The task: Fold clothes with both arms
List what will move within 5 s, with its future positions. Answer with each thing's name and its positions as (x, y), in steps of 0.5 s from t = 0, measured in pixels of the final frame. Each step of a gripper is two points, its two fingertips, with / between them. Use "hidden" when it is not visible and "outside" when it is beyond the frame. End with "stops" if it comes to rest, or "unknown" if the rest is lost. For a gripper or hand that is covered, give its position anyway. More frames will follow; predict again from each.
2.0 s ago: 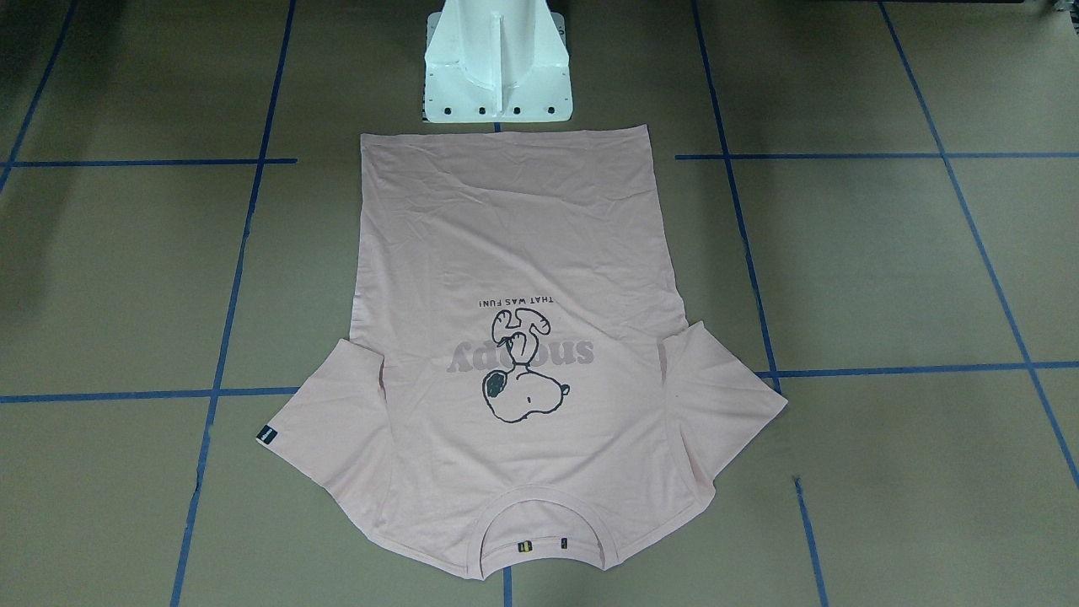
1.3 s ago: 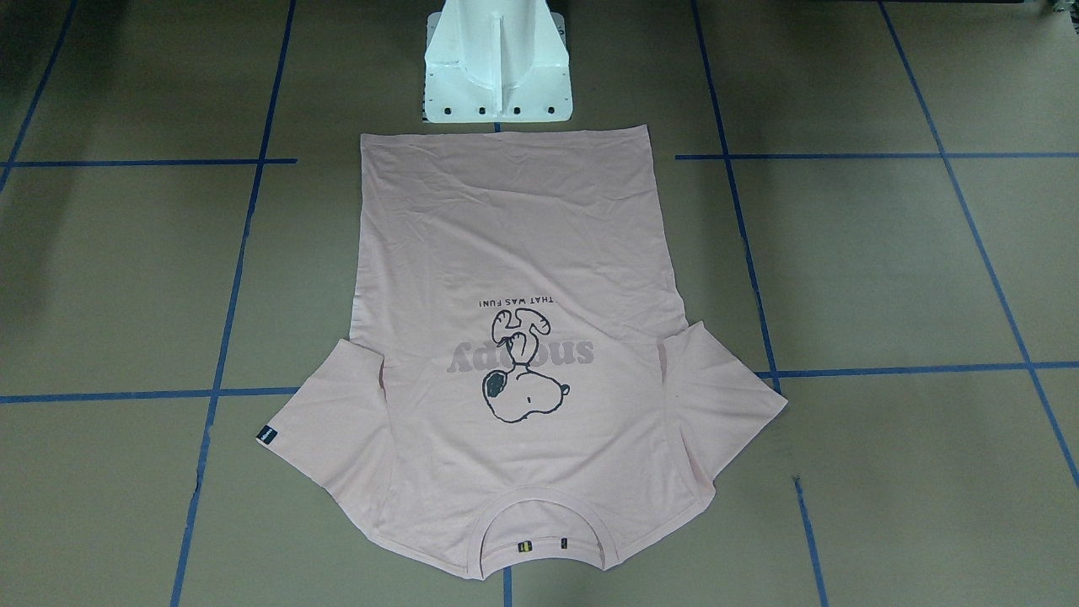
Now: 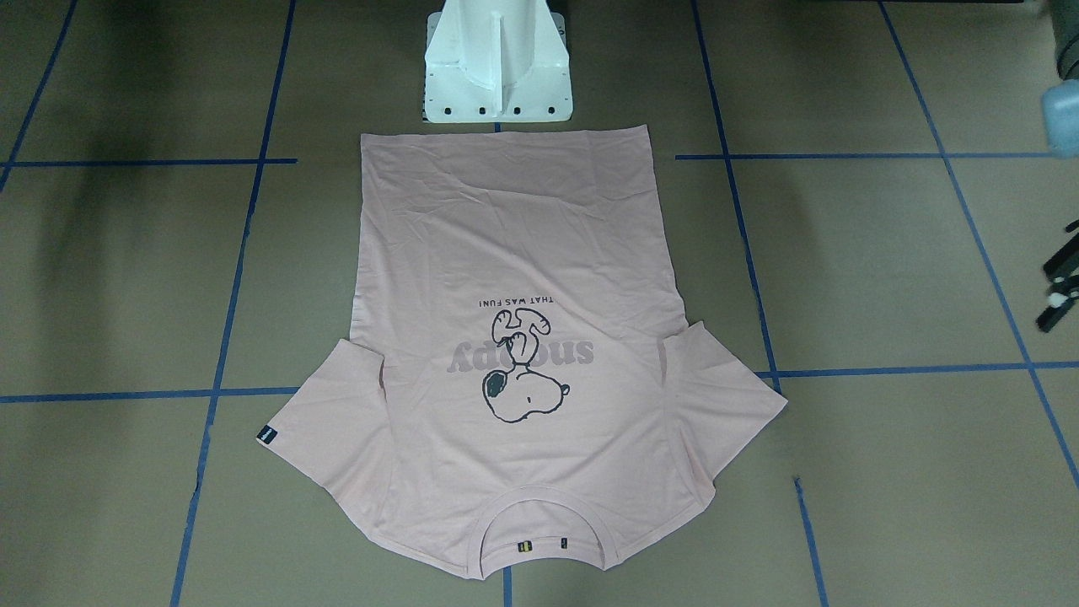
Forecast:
robot's left gripper: outside/(1056, 324) (880, 410)/(811, 377) (831, 411)/(770, 386) stops
robot's right gripper: outside (41, 336)/outside (211, 398)/(145, 395) (273, 451)/(217, 446) (288, 444)/(239, 441) (282, 445)/(243, 442) (274, 446)/(255, 445) (284, 447)/(282, 447) (368, 434)/(367, 434) (418, 432)/(413, 430) (422, 441)/(368, 429)

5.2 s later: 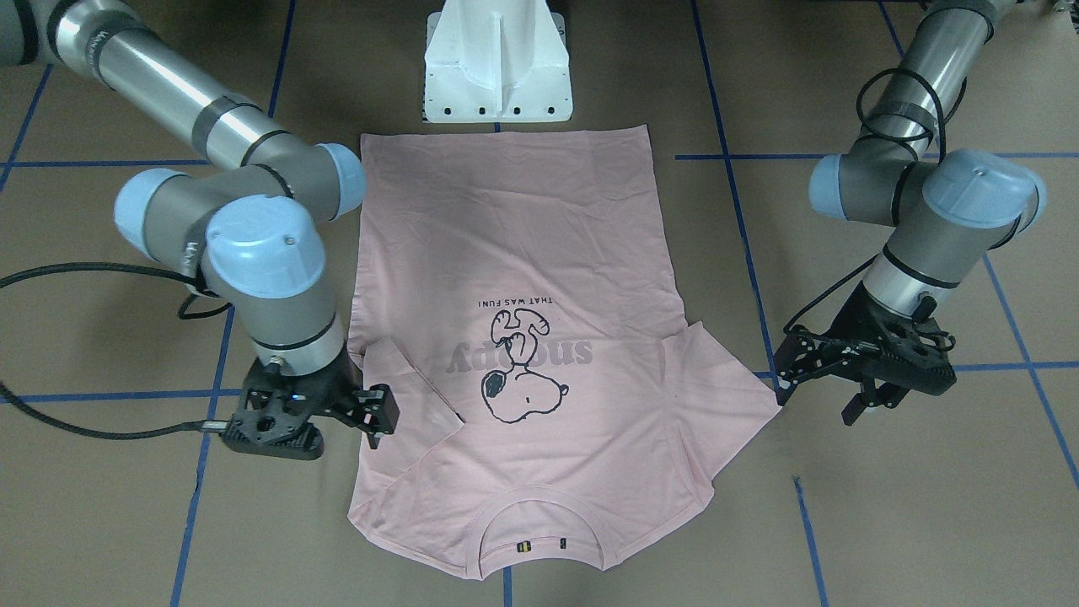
robot's left gripper: (842, 419)/(778, 399) (818, 421)/(772, 414) (801, 418)/(766, 415) (797, 413)/(763, 410) (787, 409)/(762, 407) (772, 407)/(767, 406) (749, 397)/(748, 397) (675, 362)/(674, 362) (628, 385)/(628, 385) (617, 403)/(615, 403) (640, 361)/(595, 357)
robot's right gripper: (378, 444)/(308, 435) (263, 446)/(187, 452) (251, 443)/(175, 451) (249, 444)/(173, 451) (249, 444)/(172, 451) (248, 444)/(172, 452) (248, 444)/(172, 451) (248, 444)/(172, 452) (252, 443)/(176, 450) (256, 442)/(181, 449) (307, 409)/(236, 414)

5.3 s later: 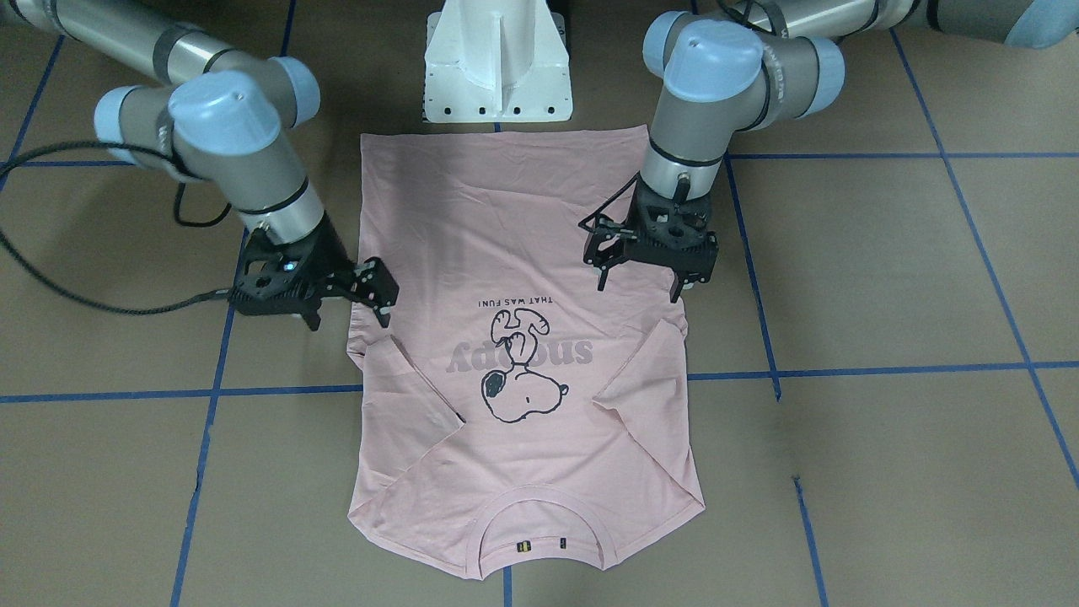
robot's left gripper: (668, 301)/(602, 290) (663, 215)/(604, 207) (644, 168)/(605, 169) (639, 147)/(613, 151) (653, 141)/(627, 145) (652, 134)/(627, 138) (645, 135)/(633, 137) (643, 136)/(636, 137) stops
robot's right gripper: (383, 328)/(318, 331) (422, 193)/(366, 192) (401, 147)/(359, 142) (396, 141)/(372, 136) stops

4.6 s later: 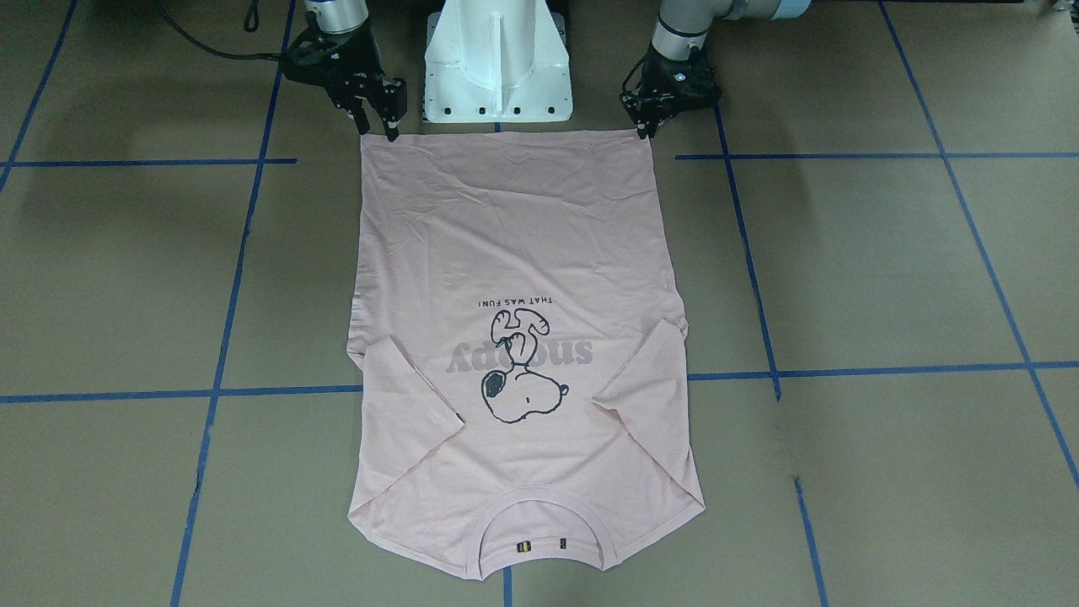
pink Snoopy T-shirt: (519, 351) (519, 351) (519, 351) (519, 351) (519, 351) (519, 351) (519, 351) (519, 351) (519, 351) (519, 349) (524, 254)
robot's left gripper: (648, 137)/(640, 138) (645, 138)/(643, 138) (644, 137)/(643, 137) (643, 136)/(642, 136) (643, 135)/(642, 135) (642, 135)/(641, 135) (642, 135)/(641, 135) (642, 134)/(641, 134) (639, 133)/(638, 133) (633, 118)/(632, 118) (624, 5)/(624, 5)
robot's right gripper: (394, 143)/(367, 137) (394, 144)/(367, 138) (389, 153)/(365, 147) (386, 152)/(366, 147) (384, 150)/(363, 144) (379, 149)/(358, 143) (380, 148)/(359, 142) (372, 146)/(372, 146) (372, 148)/(372, 148) (368, 133)/(368, 133) (351, 51)/(351, 51)

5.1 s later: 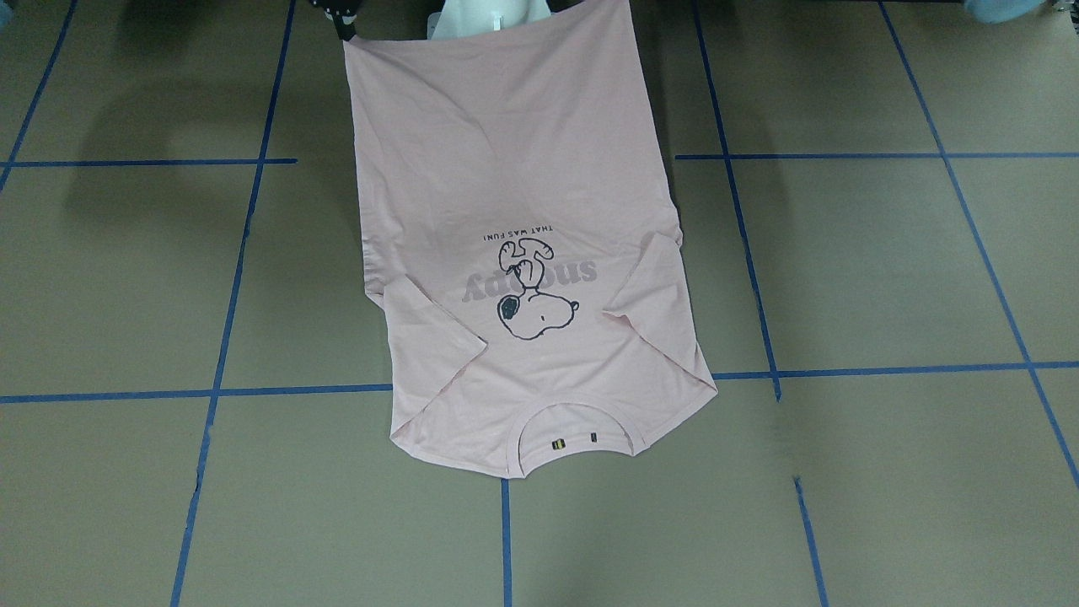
pink Snoopy T-shirt: (524, 241) (528, 274) (531, 306) (545, 324) (550, 332) (551, 334) (548, 334) (548, 333) (550, 331) stops
robot's left gripper: outside (625, 24)/(624, 24) (668, 145)/(667, 145) (720, 275)/(719, 275) (762, 385)/(748, 385) (808, 367)/(742, 358) (754, 275)/(695, 269) (691, 236)/(659, 236) (681, 226)/(653, 226) (666, 221)/(666, 221) (684, 206)/(684, 206)
robot's right gripper: (350, 39)/(350, 39) (352, 40)/(352, 40) (389, 183)/(389, 183) (385, 314)/(385, 314) (410, 435)/(391, 428) (421, 444)/(355, 430) (389, 399)/(321, 390) (385, 386)/(317, 378) (381, 386)/(314, 378) stops

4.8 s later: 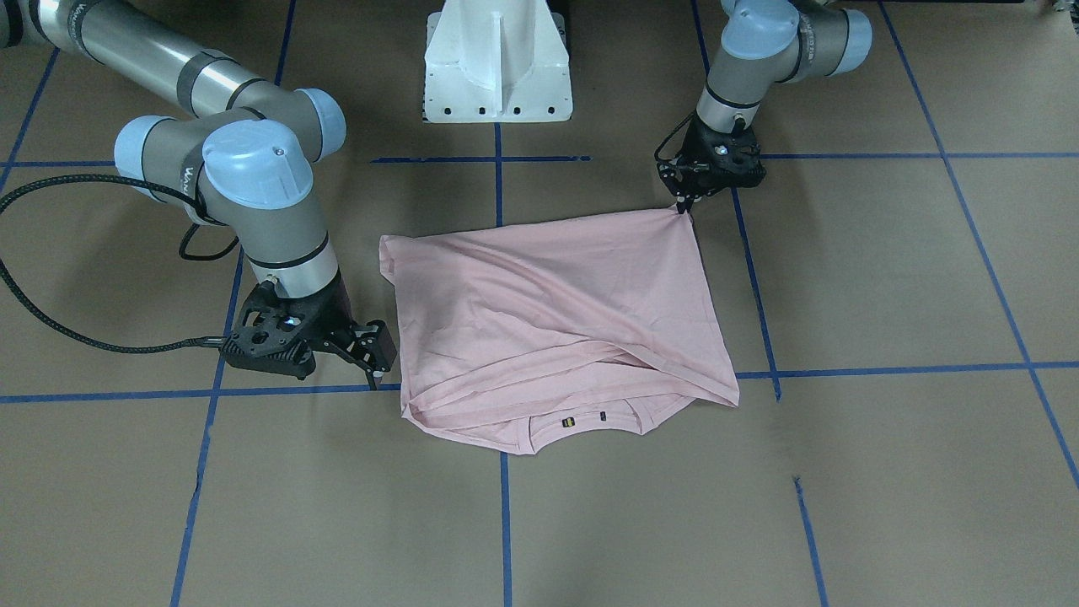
pink Snoopy T-shirt: (555, 329) (559, 325) (561, 322) (561, 323) (561, 324) (592, 358) (631, 403) (668, 428) (679, 435) stops
robot's left gripper: (681, 212)/(680, 212) (687, 202)/(676, 202) (697, 202)/(666, 201) (684, 203)/(676, 203) (684, 206)/(683, 206) (745, 292)/(744, 292) (801, 455)/(800, 455) (877, 532)/(875, 531) (926, 525)/(874, 509) (940, 521)/(861, 497) (939, 521)/(860, 497)
robot's right gripper: (375, 387)/(308, 378) (373, 387)/(306, 378) (373, 386)/(306, 377) (372, 385)/(305, 376) (371, 385)/(305, 376) (367, 386)/(301, 376) (369, 390)/(302, 380) (382, 389)/(316, 385) (427, 373)/(361, 374) (496, 373)/(432, 369) (544, 361)/(488, 355)

